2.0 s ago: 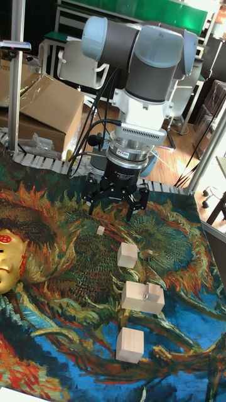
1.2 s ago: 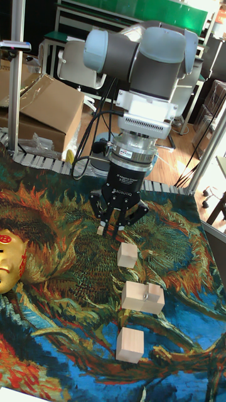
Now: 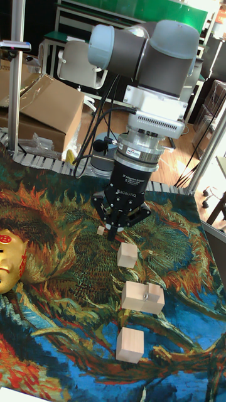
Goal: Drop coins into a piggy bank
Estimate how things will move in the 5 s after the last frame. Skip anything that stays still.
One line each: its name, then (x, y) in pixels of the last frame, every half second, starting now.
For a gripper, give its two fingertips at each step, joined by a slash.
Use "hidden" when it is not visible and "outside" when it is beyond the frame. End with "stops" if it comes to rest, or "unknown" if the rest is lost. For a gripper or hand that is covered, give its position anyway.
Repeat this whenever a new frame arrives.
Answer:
black two-finger gripper: (109, 240)/(112, 241) (111, 238)/(114, 238) (109, 234)/(113, 235) (113, 236)/(118, 237) (118, 241)/(126, 243) (119, 247)/(132, 249) (121, 257)/(138, 259) (125, 273)/(141, 275) (132, 288)/(148, 291) (140, 301)/(155, 303) (140, 304)/(156, 307)

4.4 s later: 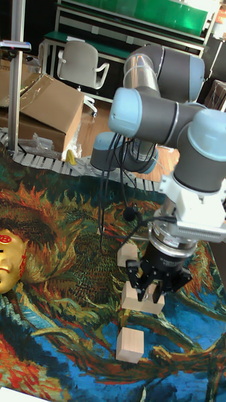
black two-finger gripper: (139, 301)/(155, 303) (140, 304)/(156, 306) (140, 307)/(157, 309) (140, 309)/(158, 312) (140, 310)/(158, 313) (141, 311)/(157, 314) (141, 310)/(157, 314) (142, 305)/(157, 308) (140, 305)/(156, 309) (139, 305)/(155, 309) (139, 305)/(153, 309)

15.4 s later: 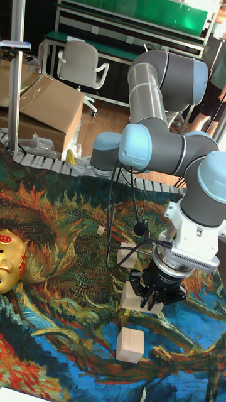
black two-finger gripper: (142, 307)/(149, 310) (141, 307)/(148, 310) (141, 307)/(148, 310) (140, 307)/(147, 309) (141, 306)/(147, 308) (141, 306)/(147, 308) (141, 302)/(145, 304) (140, 299)/(143, 300) (145, 296)/(148, 297) (131, 288)/(135, 289) (114, 279)/(117, 280)

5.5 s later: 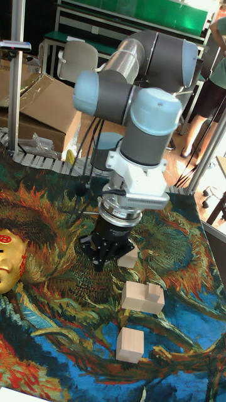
black two-finger gripper: (96, 271)/(100, 272) (80, 264)/(83, 265) (63, 257)/(67, 258) (53, 253)/(56, 253) (46, 250)/(49, 250) (44, 250)/(47, 250) (37, 248)/(40, 248) (31, 247)/(34, 247) (32, 247)/(36, 247) (26, 246)/(29, 246) (20, 244)/(23, 244)

